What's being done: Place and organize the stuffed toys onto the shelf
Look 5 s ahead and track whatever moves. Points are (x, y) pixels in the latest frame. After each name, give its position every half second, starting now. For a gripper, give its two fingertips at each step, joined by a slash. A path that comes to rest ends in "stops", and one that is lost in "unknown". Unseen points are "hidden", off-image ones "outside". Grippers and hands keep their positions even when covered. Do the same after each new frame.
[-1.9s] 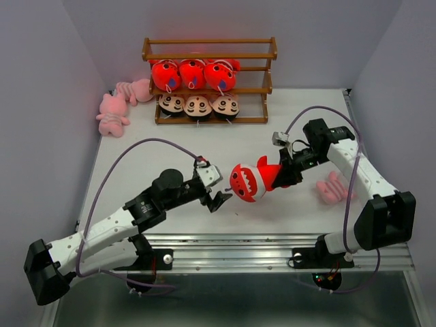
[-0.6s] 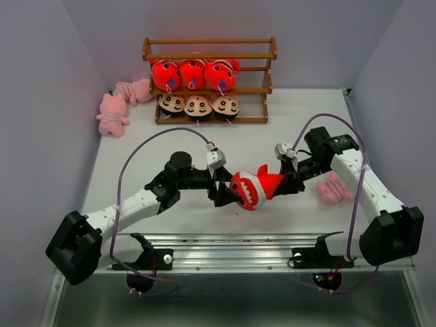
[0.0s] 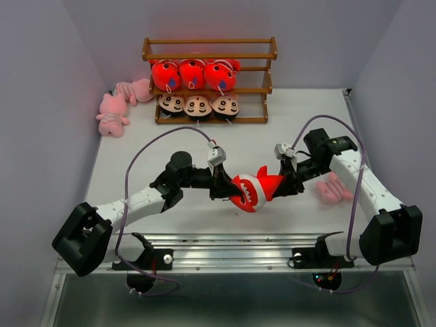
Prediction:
red shark plush: (255, 190) (240, 169) (233, 142) (239, 116) (250, 97) (255, 82) (251, 77) (251, 73) stops
robot's left gripper: (243, 192)/(243, 192) (228, 177)/(228, 178) (215, 156)/(216, 157) (231, 129)/(232, 128) (247, 105)/(249, 105) (250, 97)/(251, 97) (246, 91)/(248, 91) (248, 85)/(249, 85) (245, 81)/(246, 81) (243, 83)/(250, 81) (240, 83)/(254, 79)
robot's right gripper: (270, 195)/(270, 193) (271, 184)/(280, 165) (289, 160)/(311, 153) (291, 157)/(313, 150) (294, 156)/(317, 149) stops

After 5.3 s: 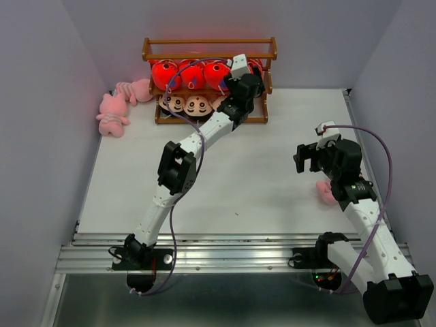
robot's left gripper: (239, 84)/(257, 78) (241, 82)/(258, 77) (241, 76)/(257, 71) (244, 74)/(257, 69) (246, 80)/(256, 76) (250, 82)/(251, 81) (251, 80)/(251, 80) (253, 83)/(253, 83) (255, 82)/(255, 82) (254, 84)/(255, 84) (247, 87)/(264, 83)

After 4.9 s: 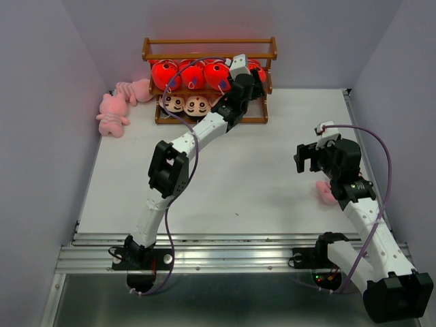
pink striped plush: (333, 189) (333, 189) (333, 189) (333, 189) (333, 189) (332, 190) (331, 189) (310, 178) (280, 172) (274, 178) (274, 179)
robot's left gripper: (248, 86)/(262, 83) (240, 87)/(261, 85) (181, 97)/(207, 100) (149, 144)/(175, 145) (142, 146)/(169, 146) (145, 146)/(171, 148) (150, 146)/(176, 149) (193, 154)/(211, 160) (237, 178)/(249, 176) (255, 180)/(266, 171) (268, 178)/(268, 178)
robot's right gripper: (295, 155)/(319, 148) (294, 156)/(318, 148) (281, 175)/(296, 158) (282, 187)/(294, 169) (310, 171)/(329, 155) (321, 201)/(336, 183) (332, 193)/(333, 192) (303, 173)/(303, 172) (276, 179)/(276, 179) (270, 183)/(270, 183) (272, 187)/(272, 185)

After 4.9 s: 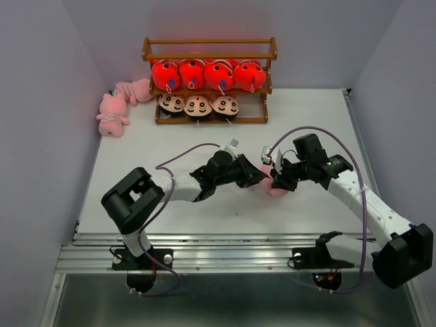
pink striped plush: (275, 179) (273, 181) (270, 180) (262, 180) (250, 185) (247, 187) (251, 182) (255, 175) (260, 168) (259, 166) (255, 163)
robot's left gripper: (267, 178)/(268, 177) (268, 179)/(268, 179) (264, 176)/(264, 176) (254, 178)/(254, 178) (239, 189)/(239, 189) (239, 187)/(239, 187) (242, 184)/(242, 185) (225, 170)/(237, 181) (240, 185)/(255, 188) (242, 181)/(259, 181) (247, 174)/(247, 174)
robot's right gripper: (271, 185)/(271, 184) (272, 192)/(274, 184) (268, 199)/(272, 177) (270, 190)/(276, 166) (262, 188)/(269, 169) (255, 188)/(262, 173) (253, 178)/(253, 177) (265, 166)/(266, 165) (267, 163)/(268, 162) (264, 163)/(265, 163) (262, 162)/(263, 161)

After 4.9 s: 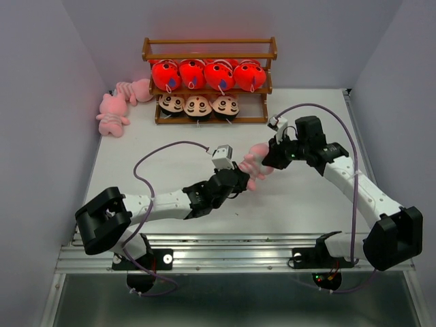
pink striped plush: (256, 165) (249, 156) (210, 116) (181, 76) (157, 43) stops
robot's left gripper: (246, 175)/(247, 175) (238, 170)/(239, 170) (200, 134)/(201, 134) (170, 69)/(171, 68) (154, 62)/(154, 61) (157, 59)/(158, 58) (157, 59)/(158, 54) (156, 60)/(158, 50) (155, 61)/(158, 47) (154, 62)/(158, 44) (149, 59)/(154, 41)
robot's right gripper: (263, 162)/(263, 161) (259, 166)/(272, 151) (274, 165)/(290, 151) (272, 172)/(288, 158) stops

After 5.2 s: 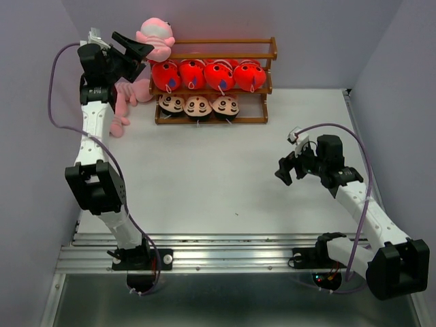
pink striped plush: (113, 114) (113, 114) (113, 114) (113, 114) (112, 113) (116, 113) (141, 128) (180, 152) (219, 177) (246, 187) (255, 186)
robot's left gripper: (145, 64)/(152, 47) (114, 115)/(130, 101) (107, 143)/(117, 127) (112, 138)/(117, 123) (114, 138)/(116, 124) (116, 129)/(116, 129) (120, 134)/(120, 134) (143, 155)/(143, 155) (200, 177)/(200, 177) (237, 188)/(237, 188) (245, 188)/(245, 188)
robot's right gripper: (275, 173)/(291, 158) (274, 176)/(289, 160) (274, 176)/(288, 160) (274, 177)/(288, 160) (274, 178)/(288, 161) (274, 178)/(288, 161) (274, 178)/(288, 161) (274, 178)/(287, 161) (272, 203)/(273, 178) (265, 210)/(261, 185) (268, 195)/(270, 177)

